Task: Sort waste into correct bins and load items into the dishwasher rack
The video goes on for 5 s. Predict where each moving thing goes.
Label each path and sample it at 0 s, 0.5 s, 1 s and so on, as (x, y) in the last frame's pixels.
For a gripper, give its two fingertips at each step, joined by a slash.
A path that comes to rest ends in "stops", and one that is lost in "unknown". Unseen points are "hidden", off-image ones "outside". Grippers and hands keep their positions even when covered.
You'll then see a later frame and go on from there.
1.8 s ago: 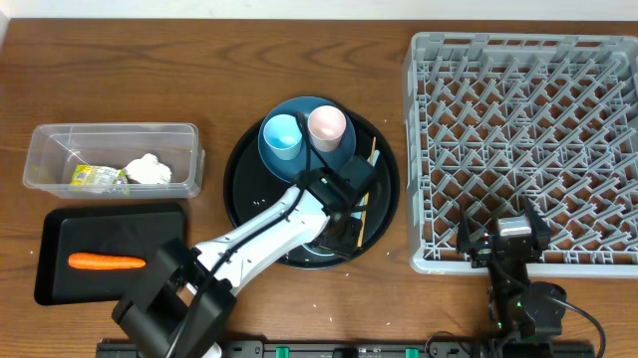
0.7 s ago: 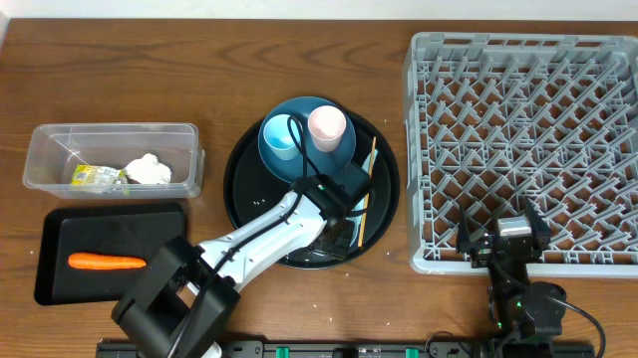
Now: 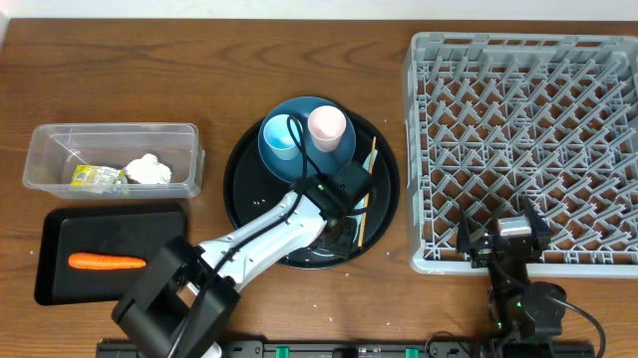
robot's left gripper: (322, 242)/(346, 248) (323, 241)/(351, 249) (327, 240)/(353, 248) (330, 241)/(350, 247) (326, 241)/(342, 247) (327, 233)/(342, 237) (325, 226)/(339, 230) (324, 226)/(338, 230) (320, 221)/(337, 224) (317, 221)/(342, 226) (319, 221)/(344, 226)

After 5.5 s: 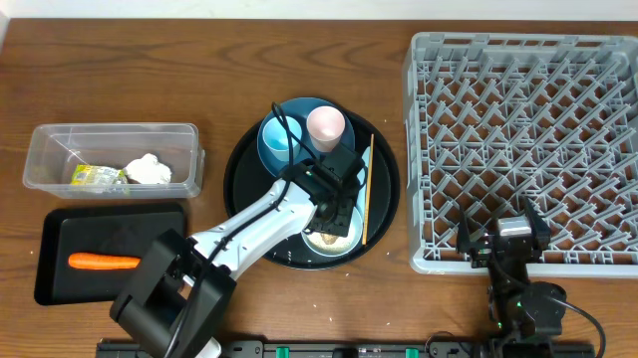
brown food scrap: (328, 233) (328, 233) (329, 234) (330, 236) (329, 236) (325, 234) (315, 226) (293, 208) (204, 201) (118, 212) (75, 230)
robot's left gripper: (321, 220)/(346, 226) (326, 226)/(351, 233) (324, 226)/(352, 234) (323, 227)/(352, 235) (329, 230)/(345, 234) (325, 231)/(340, 235) (325, 225)/(341, 229) (287, 199)/(303, 199) (202, 183)/(217, 176) (99, 216)/(110, 201) (62, 236)/(71, 220)

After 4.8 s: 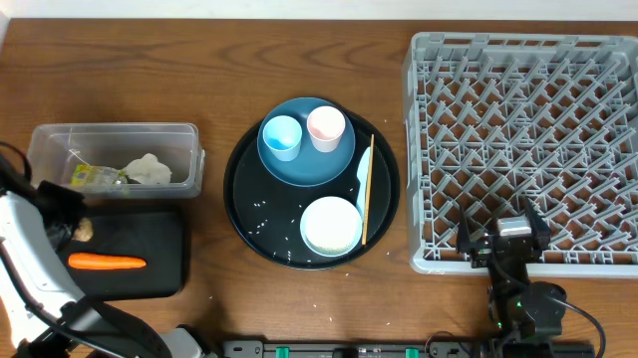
brown food scrap: (80, 229) (81, 234) (94, 237) (109, 229) hidden (109, 229) stops
robot's left gripper: (68, 234)/(77, 217) (72, 244)/(80, 228) (74, 250)/(86, 226) (86, 238)/(98, 213) (151, 203)/(172, 185) (312, 193)/(335, 196) (350, 220)/(372, 227) (351, 224)/(373, 232) (358, 232)/(378, 242) stops

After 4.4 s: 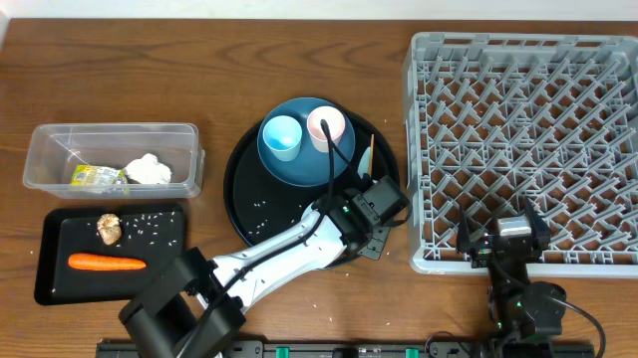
light blue bowl: (331, 227) (331, 227) (331, 227) (331, 227) (331, 227) (331, 227) (329, 226) (325, 223) (320, 220) (292, 209) (222, 206)
robot's left gripper: (358, 233)/(378, 241) (357, 234)/(377, 242) (355, 232)/(374, 240) (353, 235)/(372, 242) (348, 235)/(364, 241) (348, 233)/(364, 240) (349, 232)/(365, 238) (357, 235)/(358, 235) (350, 233)/(351, 233) (323, 217)/(324, 218) (250, 197)/(252, 197)

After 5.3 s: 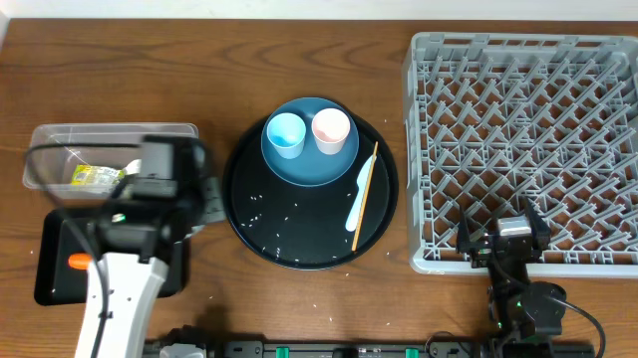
light blue bowl: (171, 209) (151, 218) (132, 227) (113, 235) (105, 236) (101, 229) (102, 225) (108, 228) (106, 228) (114, 221) (136, 202)
robot's left gripper: (201, 195)/(202, 195) (150, 196)/(151, 196) (132, 209)/(133, 208) (111, 224)/(111, 223) (101, 227)/(101, 227) (96, 219)/(96, 219) (90, 217)/(90, 217) (95, 222)/(95, 222) (94, 222)/(93, 221) (102, 214)/(101, 214) (125, 198)/(125, 198)

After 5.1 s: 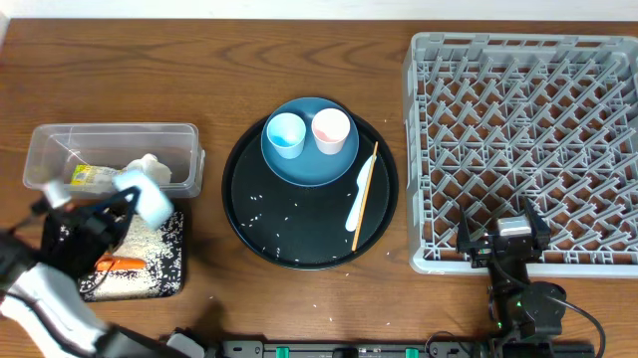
light blue bowl: (142, 198) (214, 196) (259, 211) (285, 224) (291, 228) stops
light blue cup: (286, 135) (286, 135) (286, 135) (286, 135) (286, 135) (286, 135) (286, 135) (287, 136) (292, 138) (283, 139) (263, 137)
robot's left gripper: (138, 189)/(138, 189) (235, 193)/(236, 193) (288, 213)/(289, 214) (305, 228)/(315, 232) (302, 208)/(326, 219) (293, 129)/(319, 137) (261, 130)/(287, 128) (267, 141)/(289, 138) (275, 140)/(283, 139) (278, 139)/(279, 139) (245, 136)/(246, 136)

